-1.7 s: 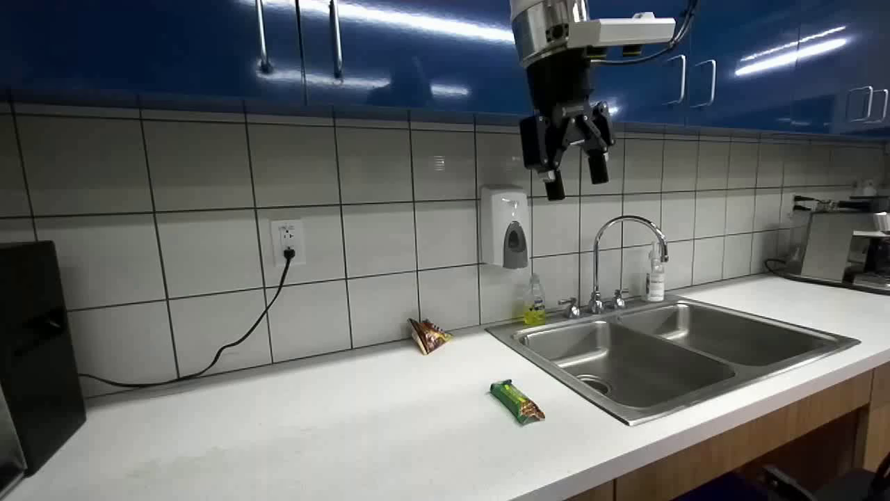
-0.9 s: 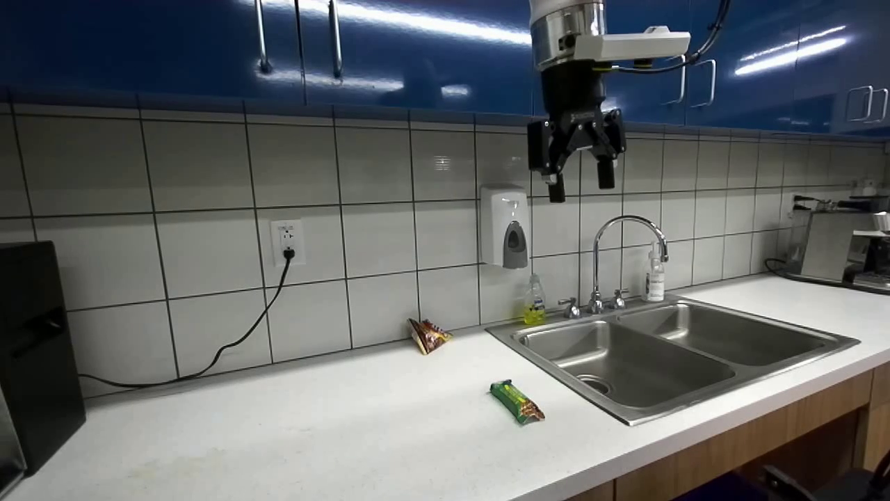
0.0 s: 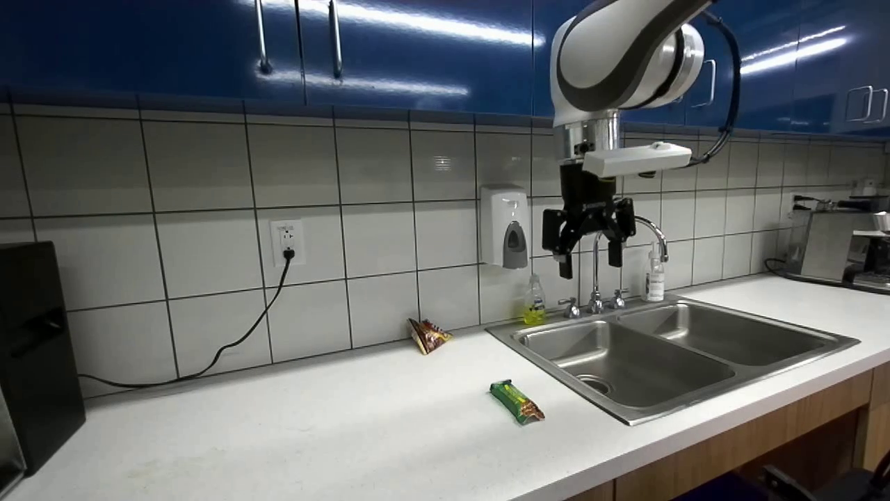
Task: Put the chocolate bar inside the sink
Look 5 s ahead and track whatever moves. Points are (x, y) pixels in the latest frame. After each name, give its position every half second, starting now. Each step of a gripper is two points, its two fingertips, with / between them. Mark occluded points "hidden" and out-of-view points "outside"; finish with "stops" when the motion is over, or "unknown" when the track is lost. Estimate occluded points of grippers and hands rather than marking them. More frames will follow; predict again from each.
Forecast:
gripper: (612, 265)/(569, 277) (583, 314)/(544, 327) (557, 342)/(521, 356) (539, 360)/(503, 376) (533, 378)/(497, 394) (538, 383)/(502, 399) (542, 385)/(505, 401) (544, 386)/(507, 402) (540, 386)/(502, 400) (530, 392)/(491, 403) (528, 395)/(489, 405)

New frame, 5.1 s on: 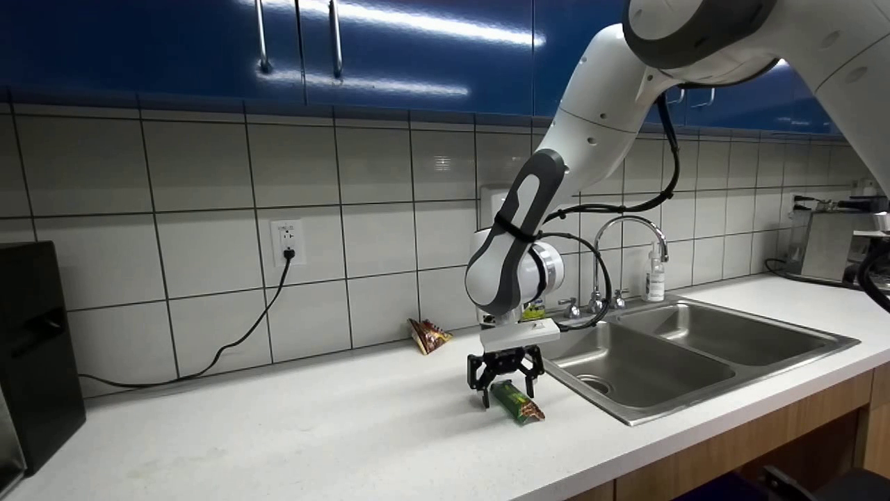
green-wrapped chocolate bar: (517, 402) (517, 402) (517, 402) (516, 402) (517, 381) (520, 360) (559, 358) (601, 354) (652, 347) stops
gripper: (528, 395)/(488, 405) (529, 393)/(490, 403) (525, 397)/(497, 404) (518, 398)/(502, 403) (520, 383)/(503, 387) (521, 360)/(504, 364) (549, 358)/(531, 361) (602, 352)/(584, 354) (653, 344)/(634, 346) (663, 346)/(644, 348) (654, 350)/(636, 352)

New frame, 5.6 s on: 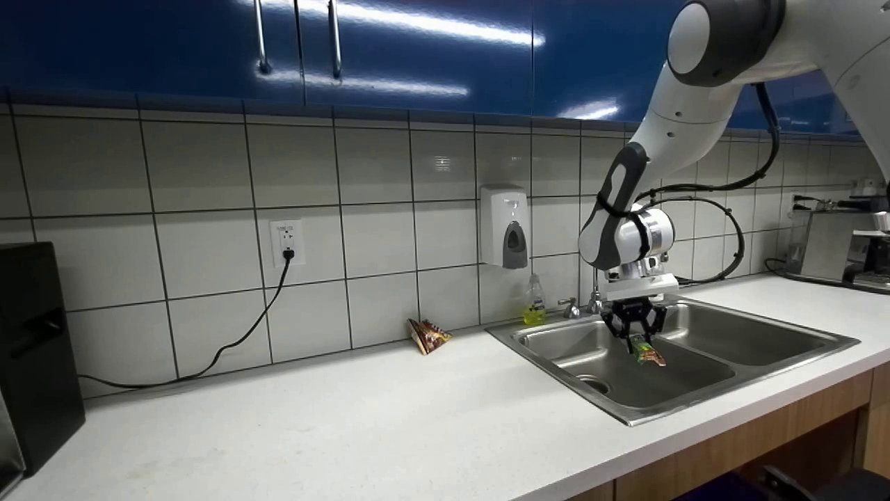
green-wrapped chocolate bar: (644, 351) (644, 351) (644, 351) (644, 355) (643, 361) (639, 374) (634, 386) (630, 392) (626, 394) stops
gripper: (649, 349)/(632, 352) (649, 349)/(632, 352) (649, 349)/(632, 352) (649, 349)/(632, 352) (648, 358)/(632, 361) (644, 374)/(628, 377) (637, 383)/(622, 387) (631, 387)/(616, 391) (630, 391)/(615, 395) (630, 395)/(615, 399) (629, 400)/(613, 403)

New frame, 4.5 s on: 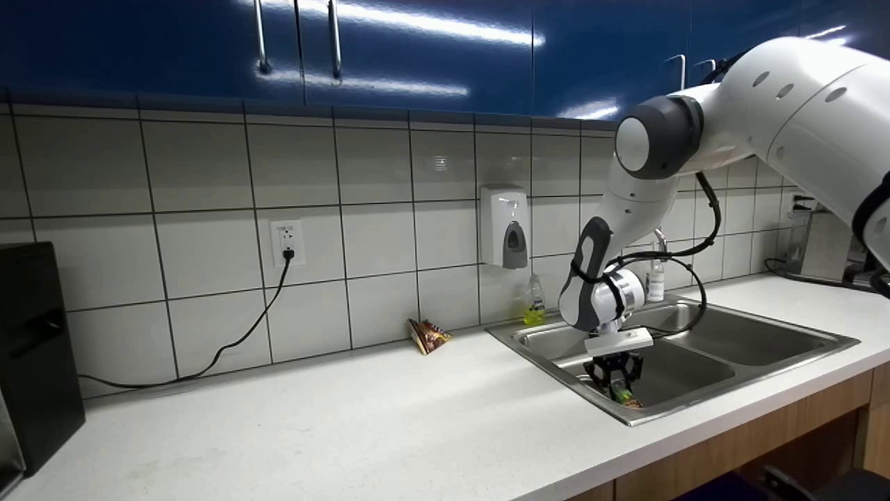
gripper: (630, 395)/(615, 398) (629, 400)/(614, 403) (628, 405)/(612, 409) (626, 406)/(611, 410) (633, 403)/(605, 409) (637, 396)/(603, 404) (640, 383)/(606, 391) (636, 365)/(602, 372) (636, 343)/(601, 347) (626, 334)/(593, 341) (613, 334)/(583, 345)

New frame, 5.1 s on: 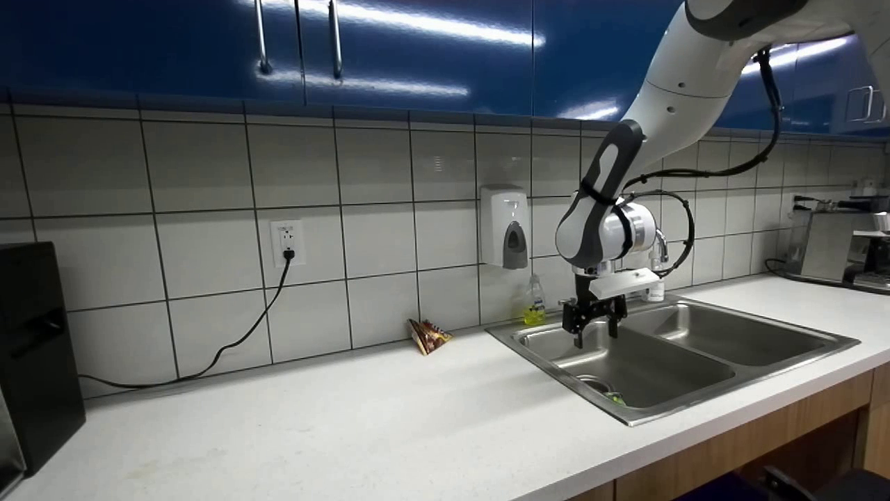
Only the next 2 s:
gripper: (611, 335)/(581, 346) (612, 338)/(581, 350) (620, 337)/(588, 350) (627, 338)/(595, 351) (632, 339)/(601, 354)

